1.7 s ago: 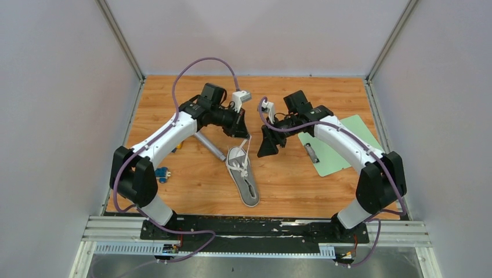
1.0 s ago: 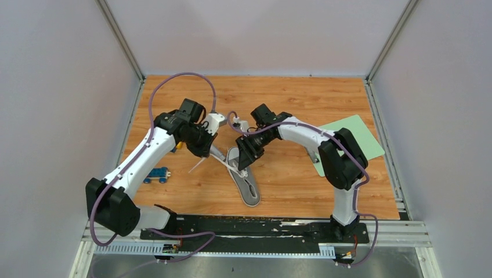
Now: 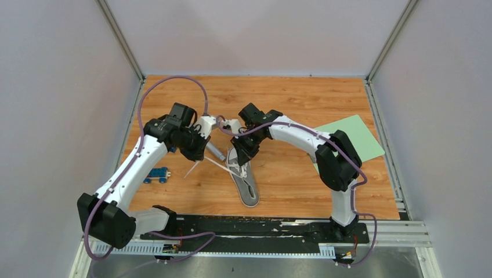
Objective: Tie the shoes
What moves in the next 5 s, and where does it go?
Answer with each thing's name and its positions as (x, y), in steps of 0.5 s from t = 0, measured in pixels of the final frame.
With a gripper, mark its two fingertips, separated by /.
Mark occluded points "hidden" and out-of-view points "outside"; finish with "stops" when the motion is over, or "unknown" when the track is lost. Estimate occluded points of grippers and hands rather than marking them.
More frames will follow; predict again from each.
grey sneaker with white laces: (243, 176) (243, 176) (243, 176) (242, 179) (242, 176) (247, 176) (254, 176) stops
robot's left gripper: (203, 158)/(203, 158) (205, 159)/(205, 159) (200, 158)/(200, 158) (191, 166)/(191, 166) (191, 170)/(191, 170) (202, 167)/(202, 167) (223, 175)/(223, 175) (221, 169)/(221, 169) (233, 167)/(233, 167) (240, 177)/(240, 177) (245, 179)/(245, 179)
robot's right gripper: (241, 164)/(241, 164) (257, 145)/(258, 145) (232, 157)/(235, 153) (230, 172)/(234, 166) (239, 167)/(239, 167) (249, 146)/(250, 146) (277, 158)/(278, 158) (264, 146)/(271, 145) (274, 169)/(277, 160) (273, 200)/(273, 194) (271, 169)/(274, 159)

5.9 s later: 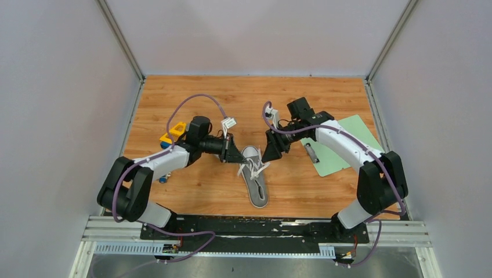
robot's left gripper: (247, 161)/(247, 161) (243, 158)/(243, 158) (240, 155)/(240, 155) (247, 166)/(247, 166) (253, 167)/(253, 167) (254, 168)/(255, 169) (253, 168)/(255, 170) (256, 169)/(257, 170) (256, 170)/(256, 170) (255, 169)/(255, 169) (251, 169)/(251, 169)
robot's right gripper: (262, 161)/(265, 156) (252, 167)/(255, 161) (248, 170)/(249, 168) (251, 161)/(251, 161) (252, 156)/(252, 155) (252, 154)/(253, 154) (253, 154)/(253, 154) (252, 154)/(253, 154) (254, 154)/(254, 154) (255, 154)/(255, 154) (263, 149)/(268, 147)

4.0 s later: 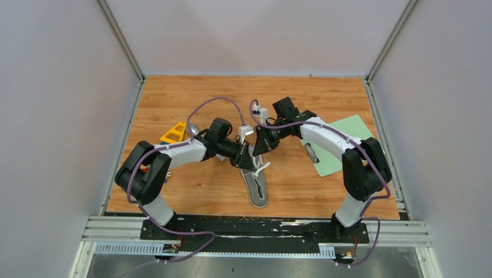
robot's right gripper: (254, 154)/(254, 154) (255, 154)/(255, 154) (264, 148)/(270, 146) (264, 154)/(267, 154) (259, 154)/(263, 155) (263, 152)/(263, 152) (265, 132)/(265, 132) (252, 145)/(252, 145) (252, 160)/(252, 160) (254, 184)/(254, 183) (256, 189)/(256, 189)

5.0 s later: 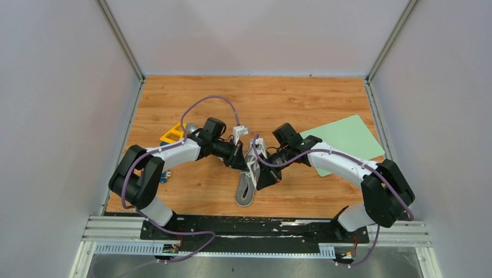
robot's right gripper: (256, 189)/(256, 189) (258, 196)/(258, 195) (260, 180)/(261, 175) (252, 170)/(253, 163) (250, 165)/(250, 162) (247, 161)/(247, 161) (247, 163)/(248, 162) (262, 167)/(262, 161) (251, 171)/(250, 164) (247, 175)/(245, 169) (244, 173)/(244, 172)

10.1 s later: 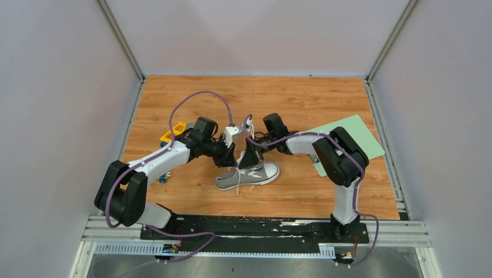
robot's right gripper: (238, 168)/(238, 168) (239, 168)/(239, 168) (239, 169)/(240, 169) (240, 170)/(240, 169) (244, 171)/(244, 170) (250, 160)/(251, 160) (243, 161)/(245, 161) (242, 167)/(242, 167) (242, 168)/(241, 167) (242, 168)/(241, 167) (246, 167)/(246, 166)

